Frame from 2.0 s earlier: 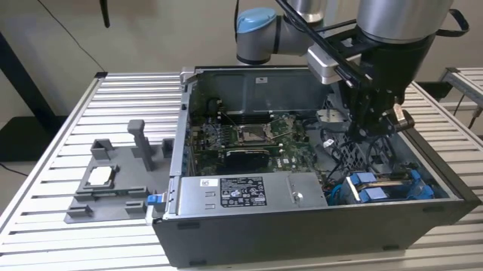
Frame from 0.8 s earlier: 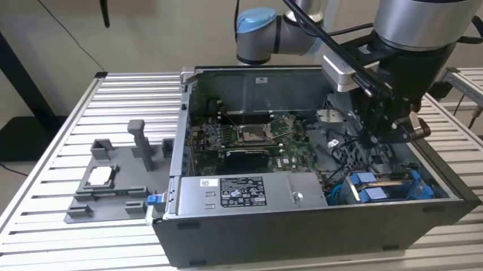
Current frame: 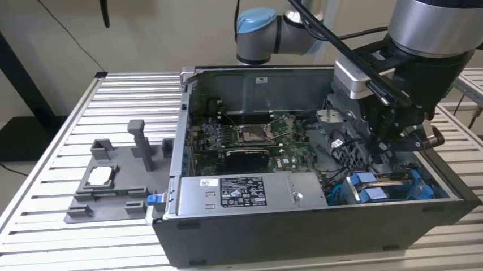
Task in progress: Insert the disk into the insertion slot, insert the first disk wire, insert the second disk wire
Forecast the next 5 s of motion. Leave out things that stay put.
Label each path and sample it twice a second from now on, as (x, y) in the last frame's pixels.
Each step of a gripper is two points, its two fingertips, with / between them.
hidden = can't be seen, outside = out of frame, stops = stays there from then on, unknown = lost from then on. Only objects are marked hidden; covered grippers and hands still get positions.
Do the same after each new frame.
gripper: (374, 150)/(376, 153) (379, 155)/(382, 158) (383, 159)/(385, 162) (383, 159)/(385, 162) (383, 159)/(385, 162) (383, 160)/(385, 163) (381, 158)/(383, 161) (380, 157)/(382, 160) (379, 159)/(381, 162) stops

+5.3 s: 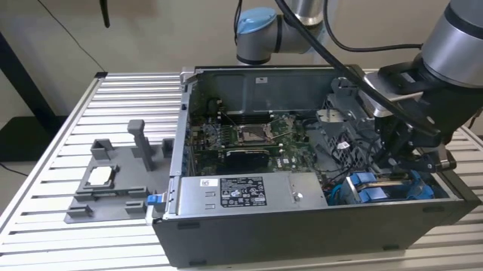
gripper: (381, 163)/(383, 166) (383, 164)/(385, 167) (382, 167)/(384, 170) (384, 168)/(386, 171) (385, 169)/(386, 172) (385, 170)/(386, 173) (386, 170)/(387, 173) (386, 170)/(387, 174) (385, 172)/(387, 175) stops

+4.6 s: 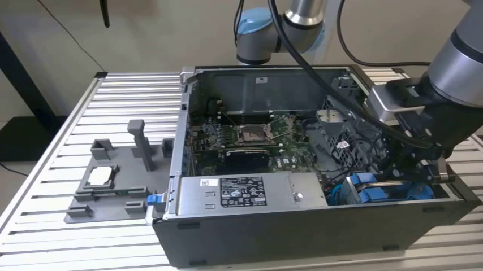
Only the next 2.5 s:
gripper: (385, 172)/(387, 176) (384, 171)/(388, 178) (385, 170)/(389, 178) (389, 165)/(393, 173) (391, 162)/(395, 170) (393, 160)/(396, 168)

